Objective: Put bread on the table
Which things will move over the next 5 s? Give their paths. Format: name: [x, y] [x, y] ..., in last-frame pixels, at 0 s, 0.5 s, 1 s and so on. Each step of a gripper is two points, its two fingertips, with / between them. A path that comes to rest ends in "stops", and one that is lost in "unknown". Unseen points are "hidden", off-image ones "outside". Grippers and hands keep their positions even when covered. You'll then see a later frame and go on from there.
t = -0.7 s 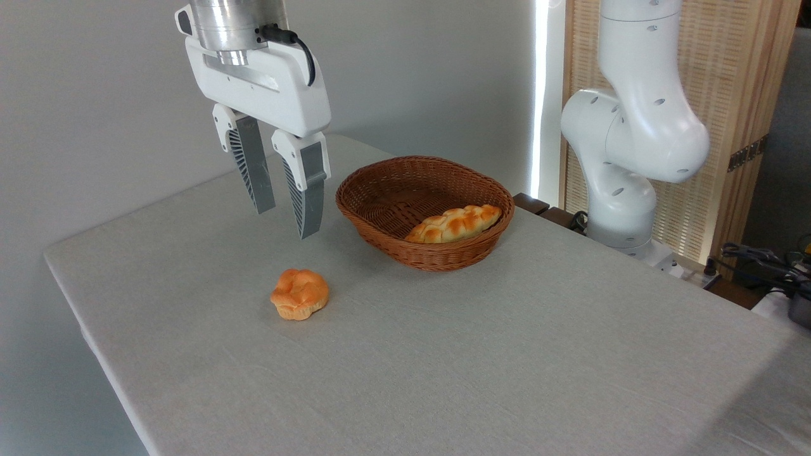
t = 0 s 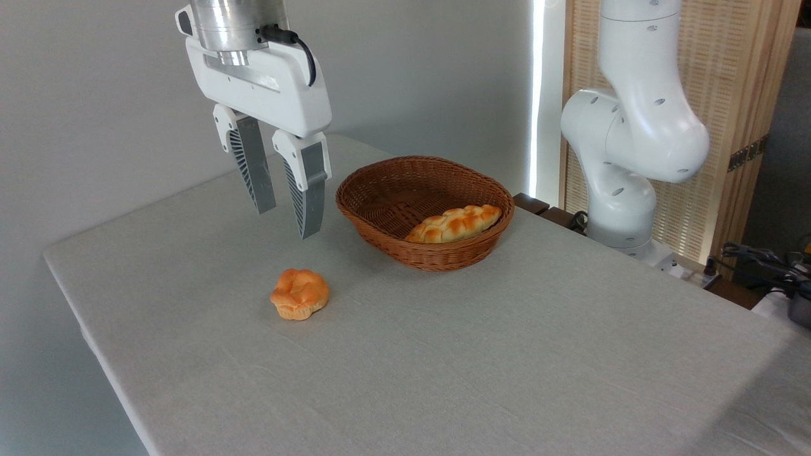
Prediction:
long braided bread: [452, 227] [452, 227] [452, 227] [452, 227] [452, 227] [452, 227] [452, 227] [448, 222] [426, 196] [404, 171] [362, 242]
robot gripper: [266, 210]/[309, 236] [306, 197]/[346, 222] [345, 183]/[383, 208] [380, 177]/[411, 203] [409, 186]/[433, 212] [427, 207]/[447, 231] [436, 223]/[449, 241] [436, 224]/[444, 236] [416, 195]/[423, 205] [395, 166]/[402, 175] [352, 234]/[362, 245]

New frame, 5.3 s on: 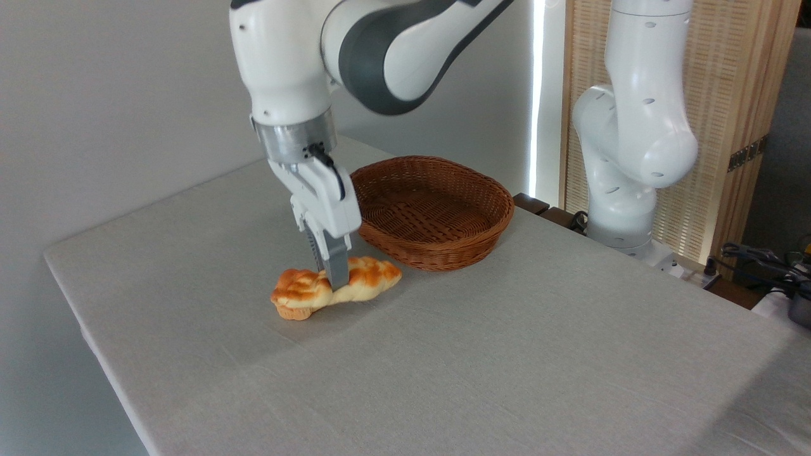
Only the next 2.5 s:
long braided bread: [338, 284] [337, 317] [337, 324] [336, 330] stops
robot gripper: [328, 276]/[340, 288] [327, 310]/[338, 322] [328, 318]/[340, 329] [320, 313]/[343, 334] [304, 272]/[343, 302] [294, 223]/[336, 250]

